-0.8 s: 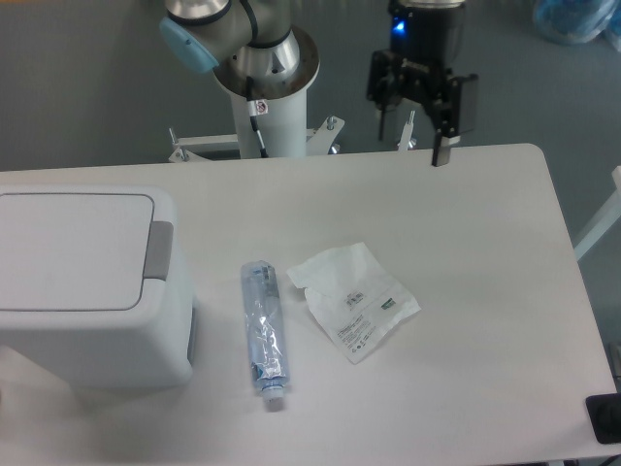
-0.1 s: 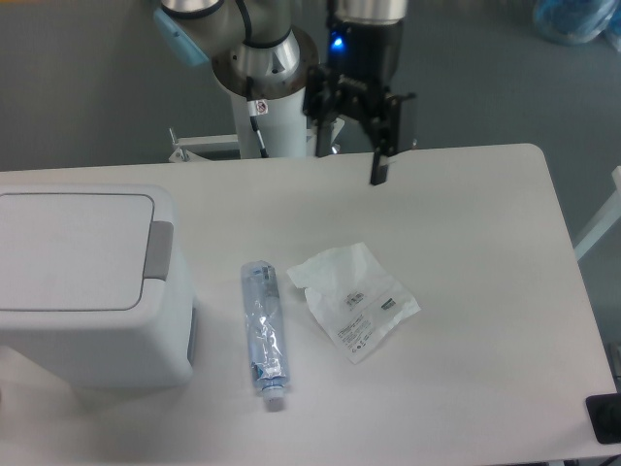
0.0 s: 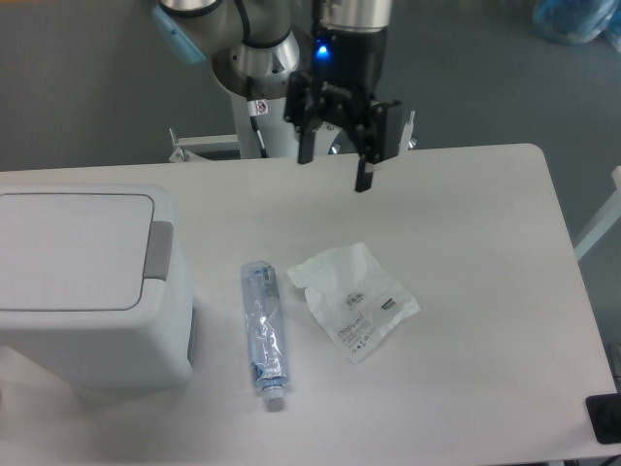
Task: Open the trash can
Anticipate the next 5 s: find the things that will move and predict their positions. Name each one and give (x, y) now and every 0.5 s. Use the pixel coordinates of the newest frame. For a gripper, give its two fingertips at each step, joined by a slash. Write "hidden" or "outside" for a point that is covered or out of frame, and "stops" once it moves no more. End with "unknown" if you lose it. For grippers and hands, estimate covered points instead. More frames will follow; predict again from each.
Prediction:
gripper: (360, 188)/(307, 162) (298, 210)/(240, 182) (245, 251)/(167, 233) (243, 266)/(167, 248) (250, 270)/(176, 254) (247, 273)/(175, 256) (239, 273)/(168, 256) stops

